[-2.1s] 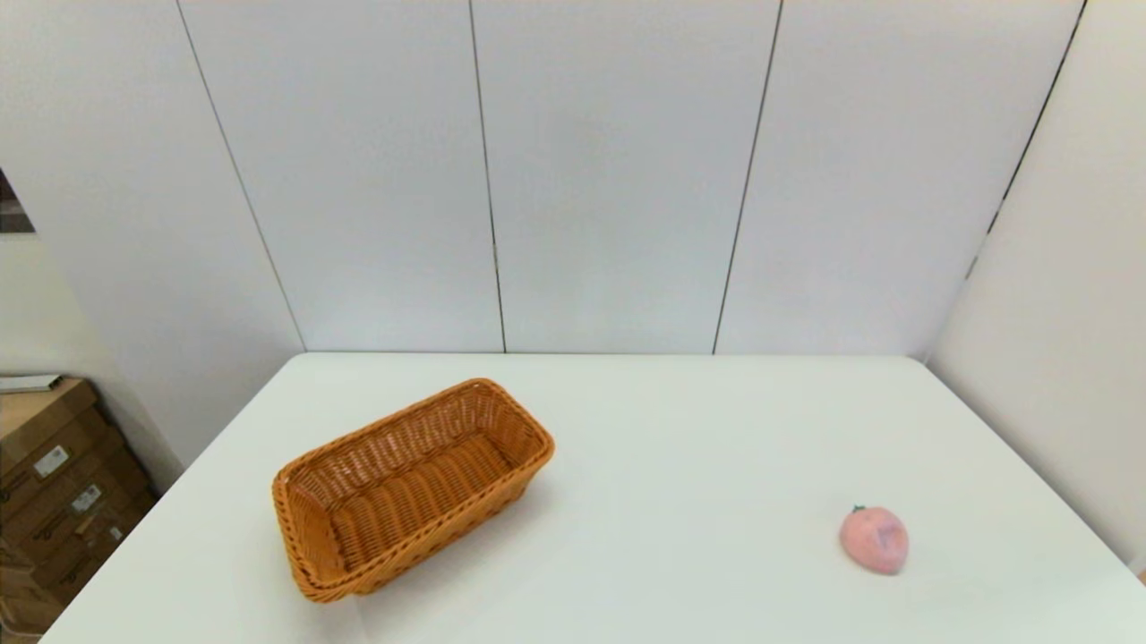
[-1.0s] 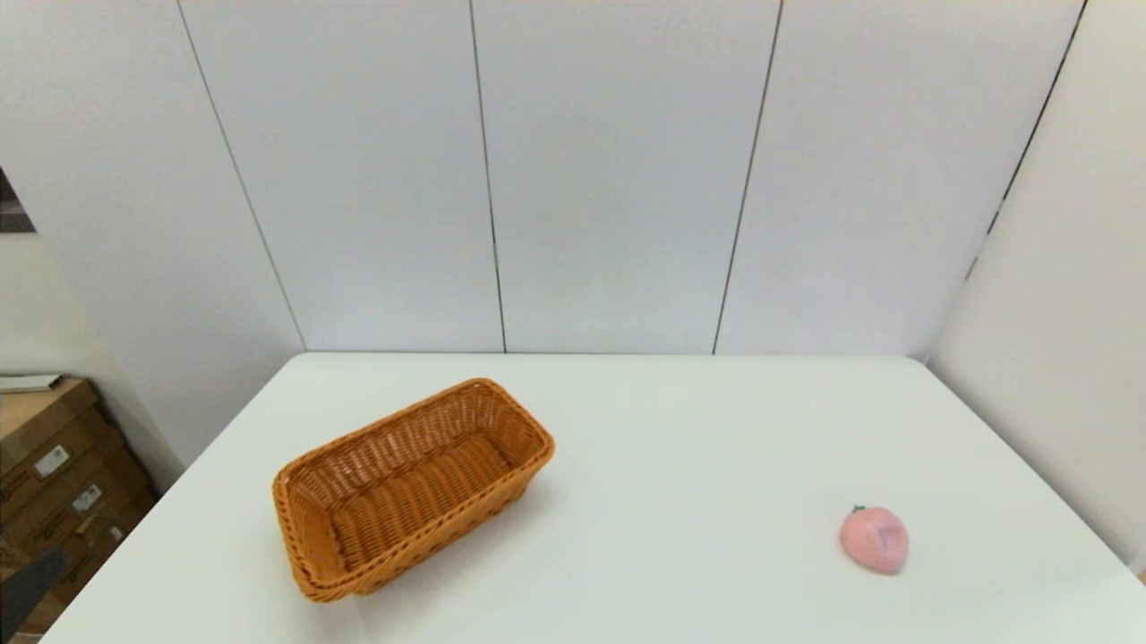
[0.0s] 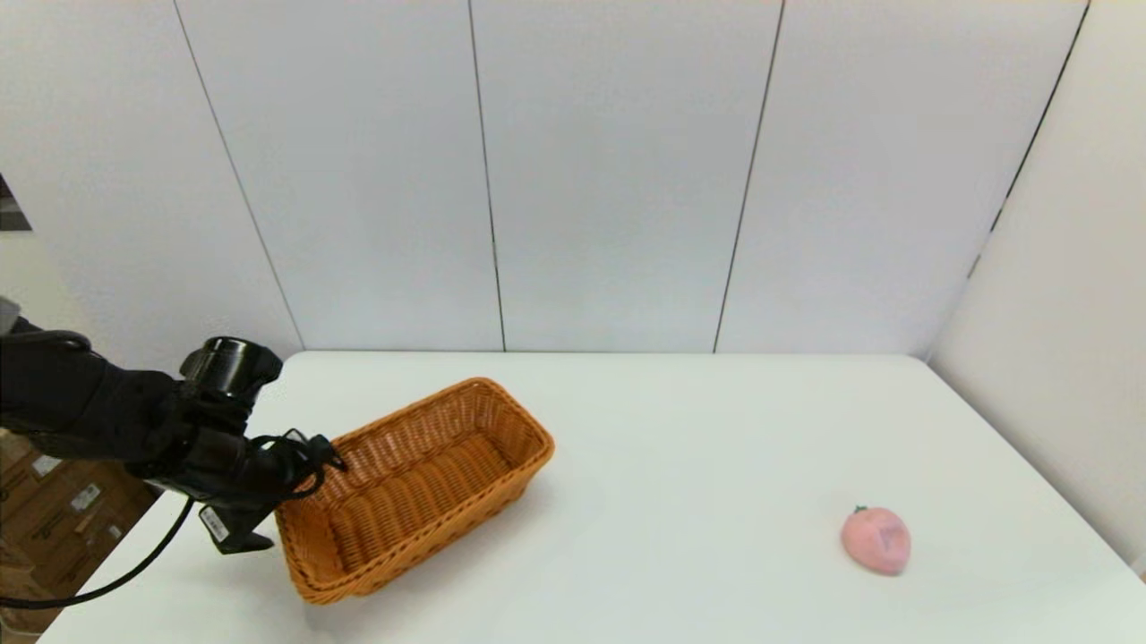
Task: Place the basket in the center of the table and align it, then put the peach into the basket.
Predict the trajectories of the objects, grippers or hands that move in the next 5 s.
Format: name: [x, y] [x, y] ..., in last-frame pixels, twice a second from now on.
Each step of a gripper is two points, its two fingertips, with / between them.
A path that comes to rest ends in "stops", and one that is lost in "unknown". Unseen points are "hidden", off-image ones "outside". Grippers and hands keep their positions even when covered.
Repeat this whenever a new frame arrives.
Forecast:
brown wicker basket: [414, 488] [414, 488] [426, 472] [444, 444] [582, 425] [638, 491] [638, 526] [640, 535] stops
robot's left gripper: [269, 547]/[340, 476] [298, 567]/[368, 496] [325, 548]/[351, 522] [337, 516]/[346, 508] [476, 444]/[485, 439] [516, 506]/[526, 503] [510, 537]/[520, 534] [510, 547]/[519, 544] [514, 540]/[524, 537] [518, 545]/[527, 543] [514, 547]/[532, 542]

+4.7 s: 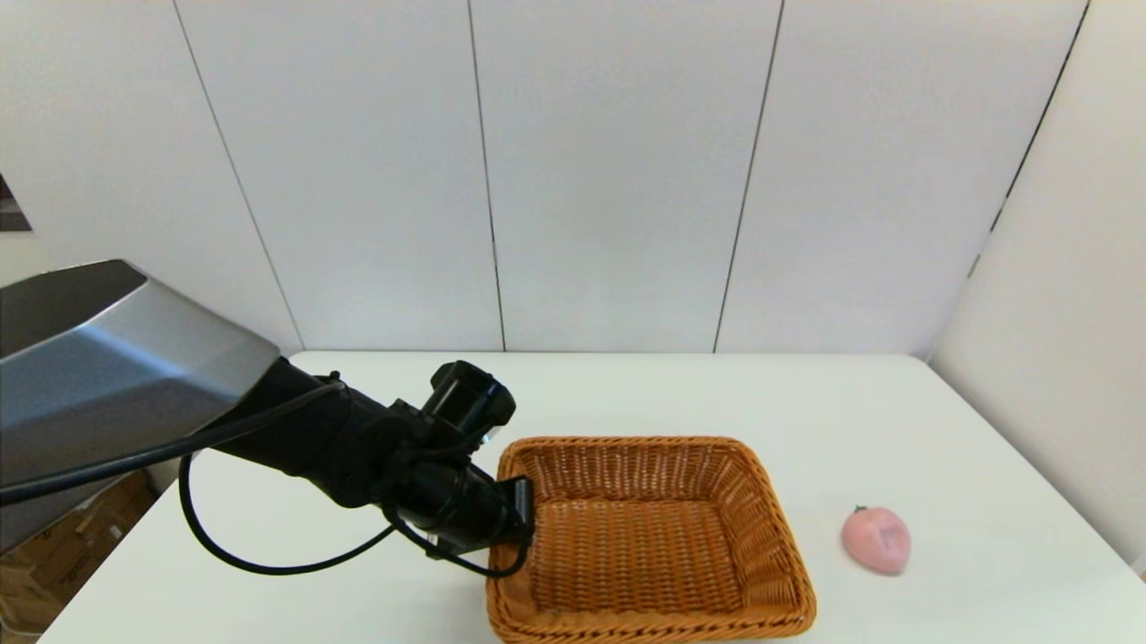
robot's left gripper: [518, 547]/[527, 544] [504, 547]/[544, 536] [464, 470]/[524, 450] [282, 341]/[353, 330] outside outside outside stops
robot's right gripper: outside outside outside outside outside outside outside [1074, 642]/outside [886, 532]/[975, 517] [847, 537]/[929, 526] [846, 542]/[927, 533]

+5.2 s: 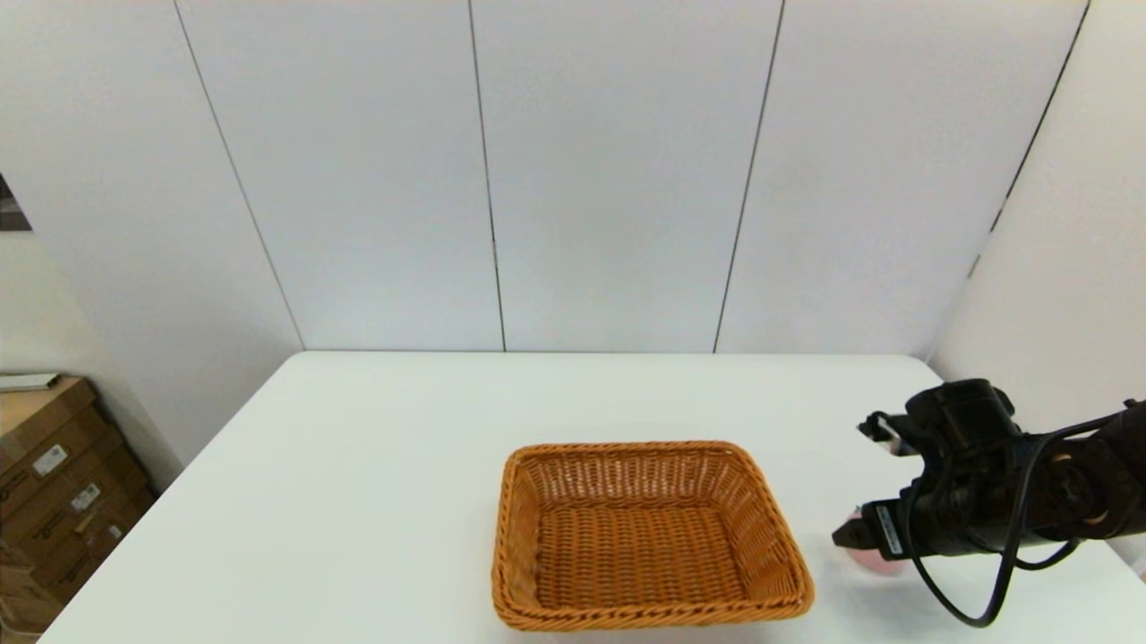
pink peach: [876, 538] [874, 540] [876, 538] [789, 440] [716, 469] [692, 524] [677, 541] stops
robot's right gripper: [843, 543]/[925, 535] [866, 548]/[905, 544] [886, 546]/[888, 546] [820, 427]/[822, 426] [718, 473]/[729, 463] [702, 472]/[754, 445] [790, 389]/[870, 370] [1098, 439]/outside outside outside outside

